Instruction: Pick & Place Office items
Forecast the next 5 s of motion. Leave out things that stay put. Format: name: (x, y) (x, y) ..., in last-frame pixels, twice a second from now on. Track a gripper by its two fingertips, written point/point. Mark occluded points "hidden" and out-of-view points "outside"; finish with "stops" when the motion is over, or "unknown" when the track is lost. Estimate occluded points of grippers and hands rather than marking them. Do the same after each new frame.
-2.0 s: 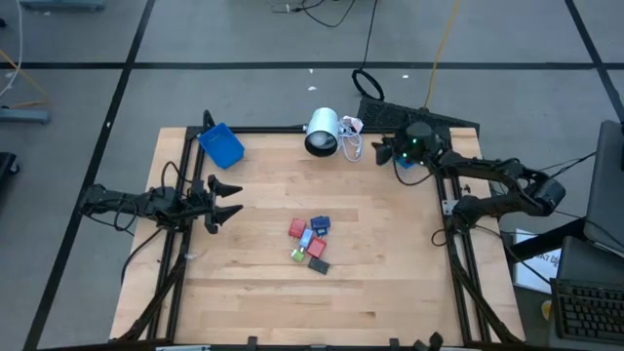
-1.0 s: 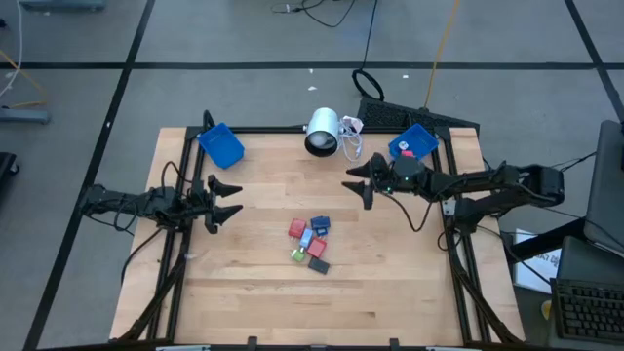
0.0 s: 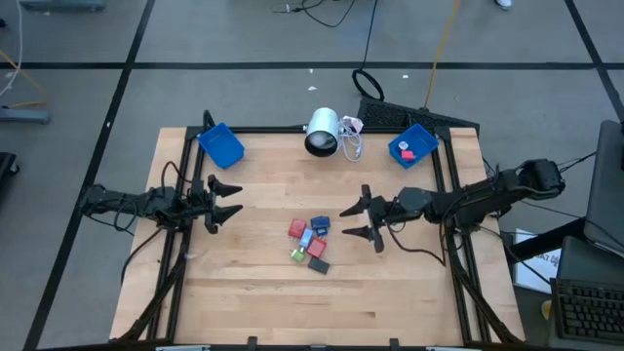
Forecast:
robot's right gripper: (342, 229)/(339, 215) (341, 229)/(339, 214) (336, 235)/(334, 220) (333, 231)/(332, 215) (330, 231)/(329, 213) (330, 231)/(328, 214) (323, 231)/(322, 214) (324, 228)/(323, 216) (324, 227)/(323, 218) (325, 223)/(324, 213) (333, 215)/(332, 204)

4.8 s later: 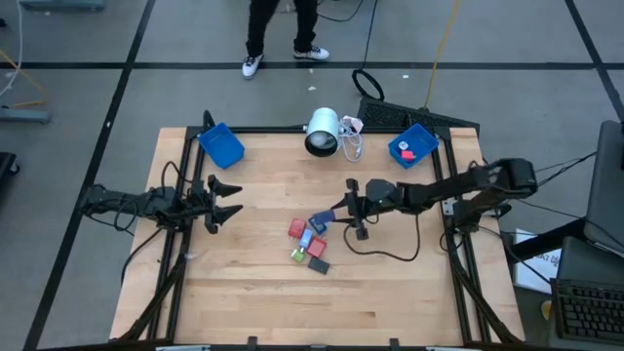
dark blue rectangular box: (325, 216) (328, 200) (328, 199) (327, 198) (327, 197) (326, 196) (324, 197) (324, 197) (323, 194) (309, 186) (280, 182)
robot's left gripper: (243, 189)/(243, 206) (237, 179)/(236, 188) (241, 180)/(246, 185) (262, 190)/(267, 196) (300, 189)/(309, 198) (317, 190)/(326, 199) (319, 194)/(327, 200) (322, 196)/(326, 199) (324, 197)/(325, 198) (310, 183)/(311, 185) (277, 182)/(279, 185)
robot's right gripper: (332, 219)/(330, 209) (335, 203)/(334, 193) (335, 202)/(334, 192) (334, 202)/(334, 191) (333, 201)/(333, 191) (332, 201)/(333, 191) (330, 199)/(330, 189) (331, 199)/(331, 189) (331, 200)/(332, 188) (344, 201)/(345, 184) (362, 198)/(363, 182)

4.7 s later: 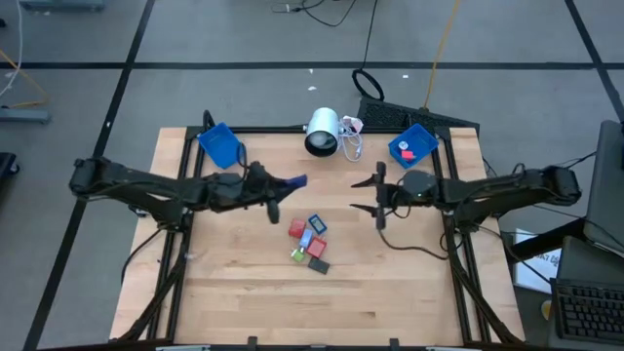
dark blue rectangular box: (296, 182) (269, 181) (240, 159) (223, 148) (221, 145) (221, 146) (222, 149) (222, 152) hidden hidden hidden
robot's left gripper: (295, 182)/(297, 185) (268, 182)/(270, 185) (239, 159)/(242, 160) (224, 145)/(226, 144) (221, 146)/(224, 145) (215, 146)/(218, 145) (213, 146)/(219, 144) (213, 146)/(225, 142) (236, 151)/(247, 150) (236, 159)/(247, 159) (254, 158)/(262, 160)
robot's right gripper: (351, 202)/(352, 186) (369, 209)/(366, 194) stops

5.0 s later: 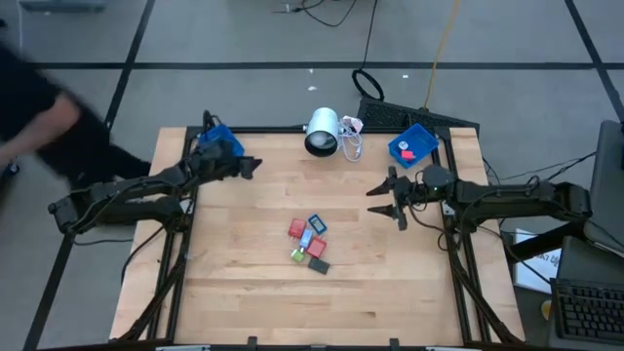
light blue pencil sharpener: (306, 238) (306, 238) (306, 238) (306, 238) (306, 238) hidden hidden hidden (308, 223) (294, 214) (276, 204)
robot's left gripper: (254, 158)/(262, 160) (269, 165)/(271, 172) (280, 204)/(281, 213) (295, 227)/(298, 231) (303, 233)/(311, 242) (306, 234)/(317, 242) (300, 238)/(312, 245) (301, 238)/(309, 244) (300, 235)/(306, 240) (291, 209)/(296, 216) (273, 204)/(276, 210)
robot's right gripper: (368, 208)/(366, 195) (358, 220)/(355, 207) (353, 227)/(349, 213) stops

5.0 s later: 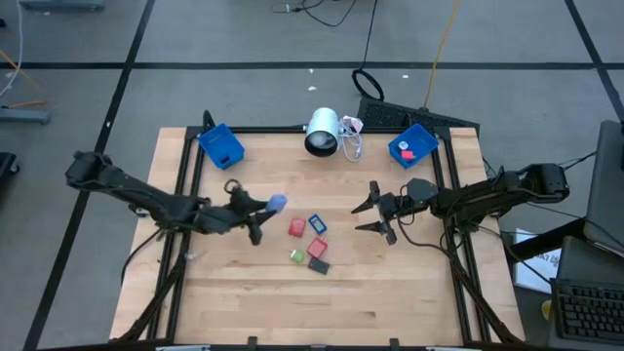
light blue pencil sharpener: (276, 204) (265, 198) (259, 188) (256, 183) (258, 187) (268, 195) (286, 201) (305, 208) (319, 213) (327, 216) (331, 216)
robot's left gripper: (273, 204)/(276, 210) (262, 201)/(263, 208) (262, 191)/(261, 199) (254, 186)/(255, 192) (256, 189)/(257, 195) (259, 193)/(260, 199) (278, 197)/(279, 204) (308, 206)/(308, 214) (314, 209)/(314, 218) (321, 213)/(320, 221) (328, 214)/(327, 223)
robot's right gripper: (354, 226)/(350, 213) (354, 224)/(350, 210) (351, 211)/(350, 198) (351, 194)/(352, 182) (351, 193)/(352, 180) (351, 202)/(350, 188) (349, 210)/(347, 197) (346, 215)/(346, 201) (344, 220)/(342, 203) (344, 219)/(342, 201) (335, 226)/(332, 208)

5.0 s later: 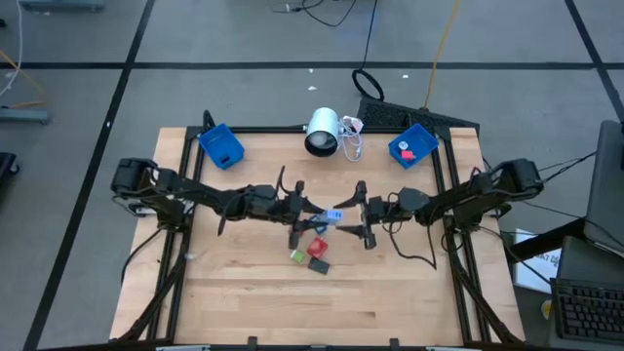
light blue pencil sharpener: (331, 216) (331, 216) (331, 216) (333, 216) (336, 213) (347, 198) (374, 163) (397, 138) (409, 136) (409, 140) (409, 142)
robot's left gripper: (328, 214)/(327, 223) (327, 215)/(327, 223) (327, 214)/(327, 223) (323, 212)/(323, 225) (282, 200)/(281, 219) (264, 201)/(263, 219) (255, 197)/(255, 214) stops
robot's right gripper: (335, 226)/(332, 208) (331, 229)/(329, 211) (330, 223)/(329, 209) (331, 223)/(329, 215) (335, 218)/(334, 210) (345, 202)/(346, 195) (368, 163)/(373, 158) (394, 137)/(400, 134) (414, 138)/(421, 136) (413, 142)/(420, 140) (410, 141)/(421, 138)

